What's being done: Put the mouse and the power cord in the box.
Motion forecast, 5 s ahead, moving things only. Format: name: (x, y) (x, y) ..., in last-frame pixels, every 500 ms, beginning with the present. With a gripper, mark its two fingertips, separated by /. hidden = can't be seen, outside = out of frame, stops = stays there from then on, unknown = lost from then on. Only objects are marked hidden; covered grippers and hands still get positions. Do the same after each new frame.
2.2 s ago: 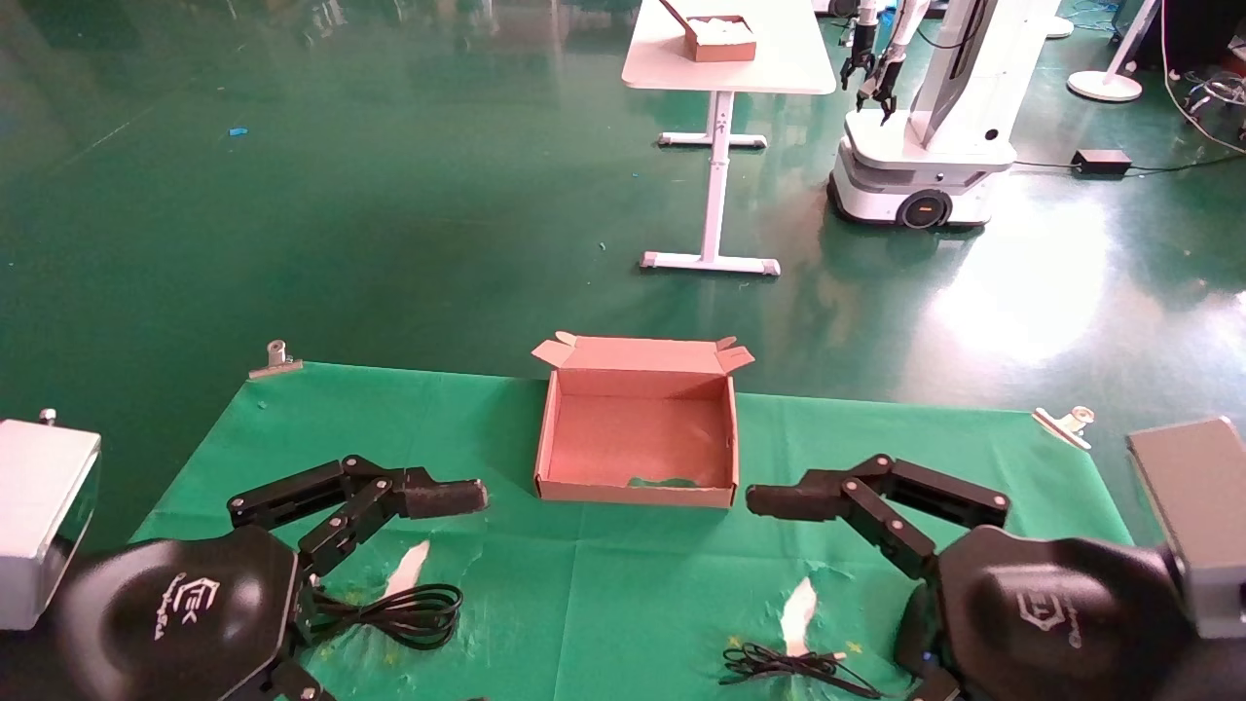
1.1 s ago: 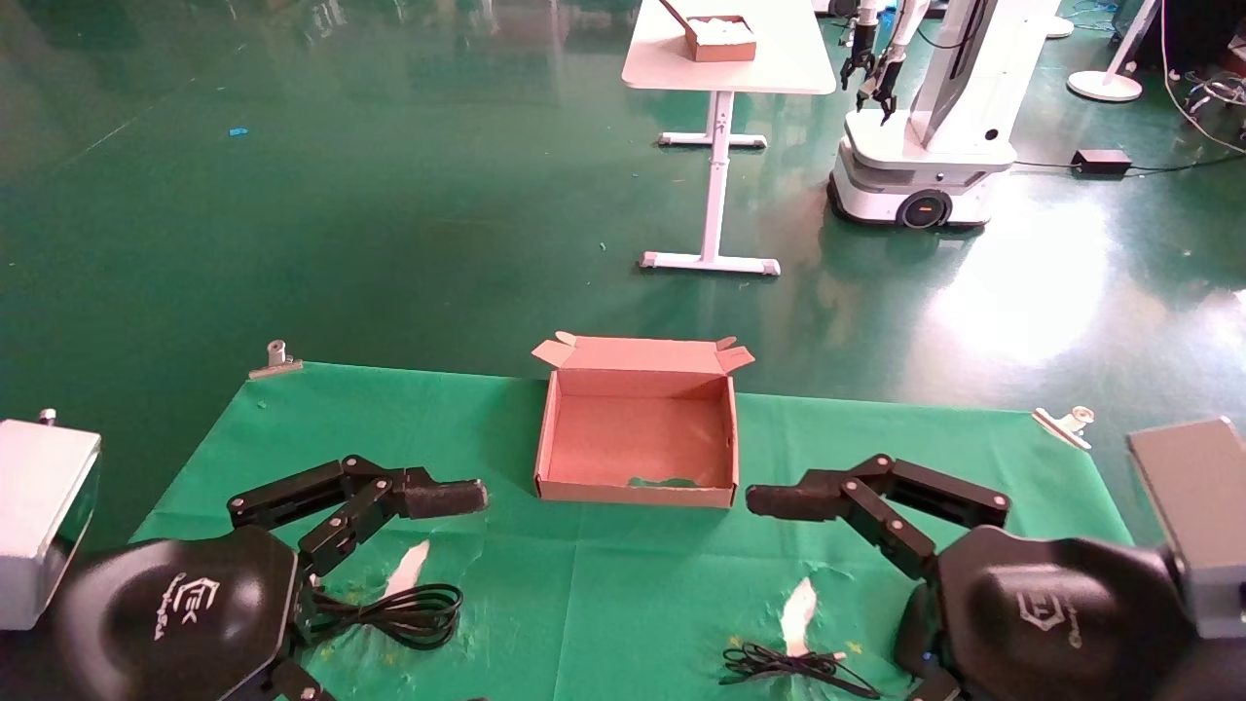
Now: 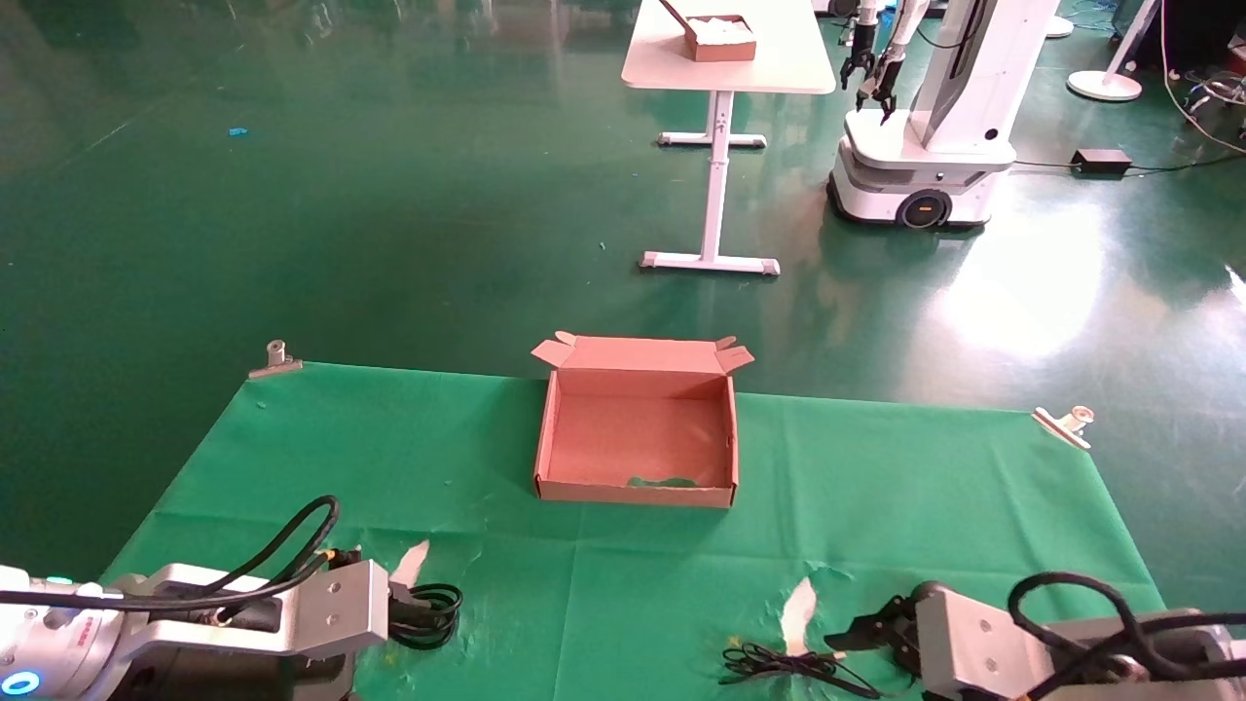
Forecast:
black coiled power cord: (354, 619) (354, 619) (354, 619) (354, 617) (354, 617) (354, 617) (355, 613) (355, 602) (353, 591) (363, 557) (446, 513)
black wired mouse: (929, 637) (929, 637) (929, 637) (929, 637) (929, 637) (929, 637) (929, 637) (929, 637) (927, 637) (919, 620) (922, 575)
robot's left gripper: outside/(412, 611) (364, 640)/(361, 560) (357, 613)/(353, 539) (358, 612)/(354, 538) (358, 612)/(354, 538) (358, 612)/(354, 538) (359, 609)/(355, 541) (361, 598)/(359, 552) (362, 583)/(361, 566) (386, 554)/(385, 544) (552, 432)/(551, 421)
robot's right gripper: outside/(848, 691) outside/(856, 671) outside/(877, 668) outside/(855, 653) outside/(816, 621) outside/(815, 618) outside/(815, 621) (823, 690)/(814, 634) (817, 672)/(814, 652) (820, 622)/(819, 616) (874, 458)/(874, 453)

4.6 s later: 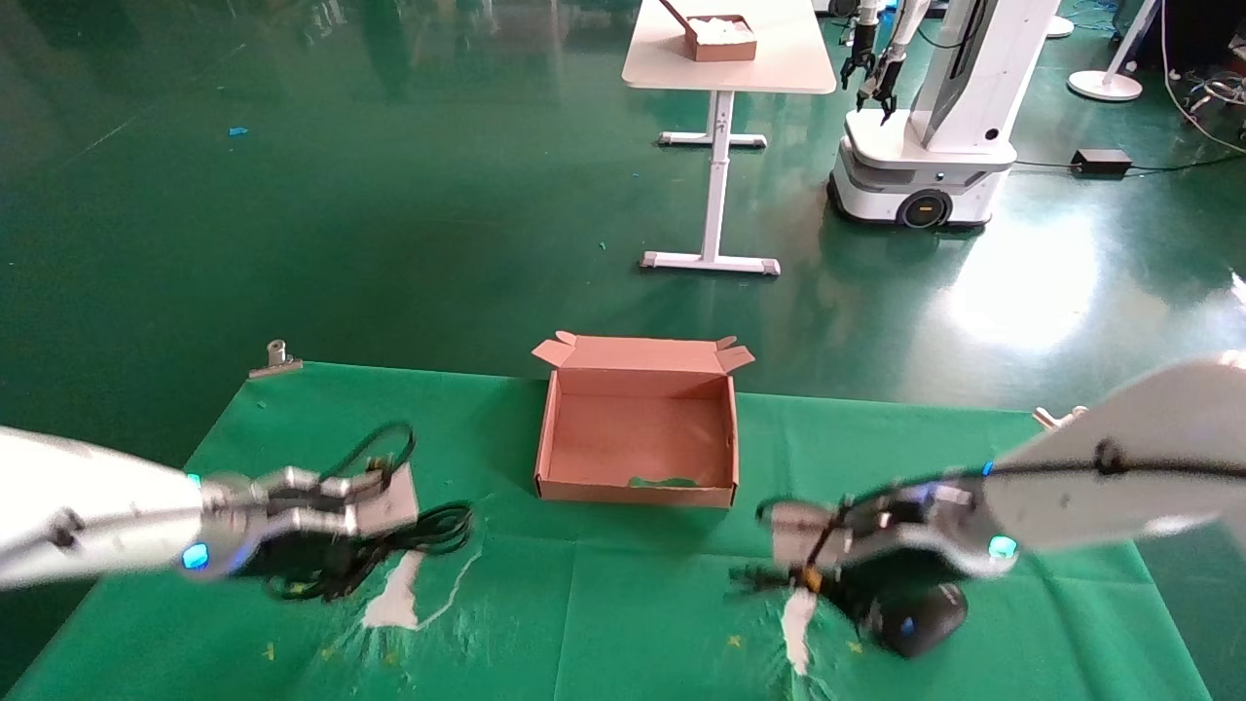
black coiled power cord: (366, 549) (466, 504) (565, 459) (631, 446) (641, 465) stops
black wired mouse: (917, 615) (923, 565) (929, 515) (936, 483) (877, 458) (754, 417) (636, 416) (656, 425) (673, 431) stops
robot's left gripper: (408, 534)/(407, 523) (581, 421)/(579, 411) (606, 415)/(606, 405) (604, 417)/(604, 398) (478, 361)/(469, 321) (339, 355)/(313, 297) stops
robot's right gripper: (824, 593)/(823, 587) (893, 433)/(893, 428) (963, 386)/(963, 380) (934, 377)/(934, 372) (889, 377)/(889, 372) (738, 341)/(738, 336) (640, 361)/(639, 357) (679, 398)/(679, 394) (683, 403)/(683, 391) (669, 450)/(672, 413) (640, 528)/(658, 462)

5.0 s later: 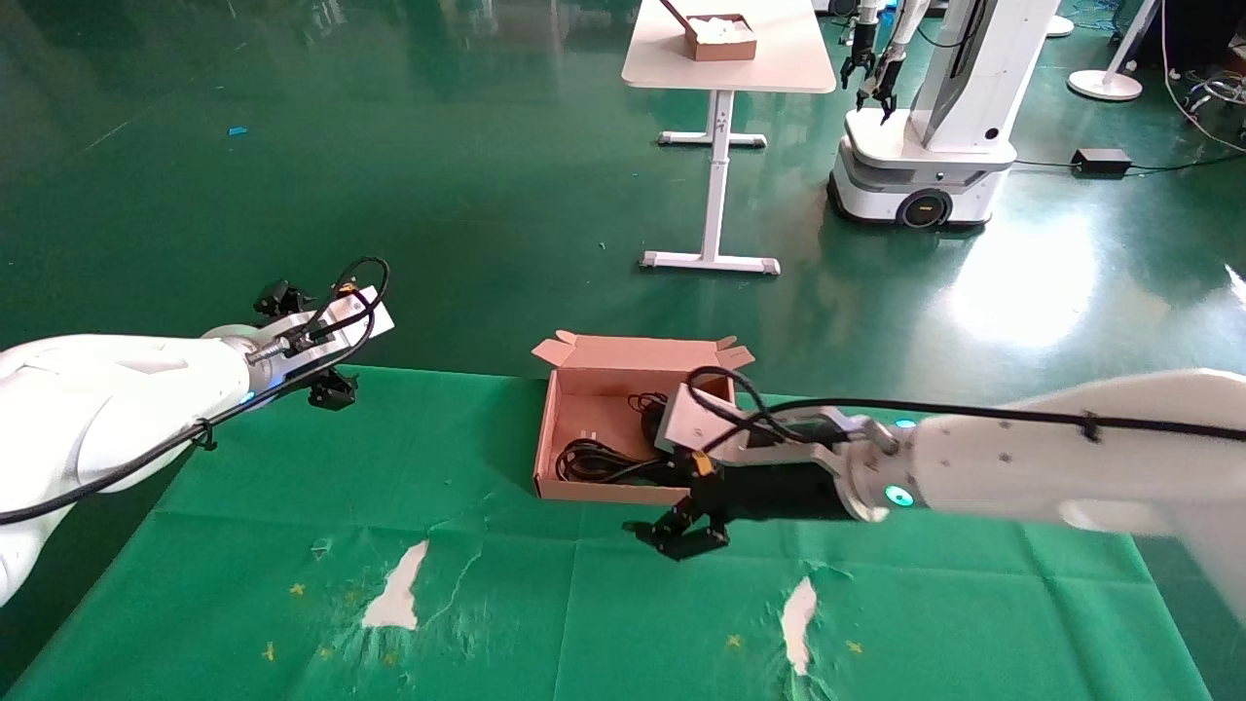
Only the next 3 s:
robot's left gripper: (338, 358)/(309, 296) (371, 431)/(338, 375) (455, 524)/(417, 474) (521, 552)/(486, 493) (525, 587)/(504, 482) outside/(467, 520) (465, 699)/(471, 515)
robot's right gripper: (640, 528)/(658, 462) (643, 567)/(669, 482) (697, 626)/(715, 505) outside/(772, 559) stops

